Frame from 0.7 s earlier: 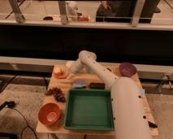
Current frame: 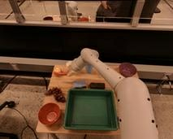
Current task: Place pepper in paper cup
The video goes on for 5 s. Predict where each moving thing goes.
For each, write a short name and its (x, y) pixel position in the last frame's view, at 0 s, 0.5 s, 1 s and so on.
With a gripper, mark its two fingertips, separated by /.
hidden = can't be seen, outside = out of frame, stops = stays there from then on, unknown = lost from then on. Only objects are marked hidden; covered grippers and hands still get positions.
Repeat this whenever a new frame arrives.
red chili pepper: (61, 73) (63, 71) (64, 69) (65, 67) (66, 65) (67, 64) (68, 63) (69, 62) stops
robot's right gripper: (67, 72)/(67, 71) (69, 70)/(69, 69) (70, 68)/(70, 68) (71, 66)/(70, 65) (71, 64)/(71, 63) (72, 63)/(72, 62) (73, 62)/(73, 61) (74, 62)/(73, 60) (75, 65)/(74, 55) (75, 67)/(73, 53) (75, 67)/(73, 53)

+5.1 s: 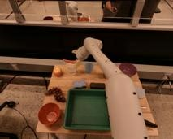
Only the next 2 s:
robot's right gripper: (75, 67)/(73, 53) (77, 67)/(75, 53) (78, 68)/(76, 54) (79, 68)/(76, 54) (80, 68)/(78, 55)

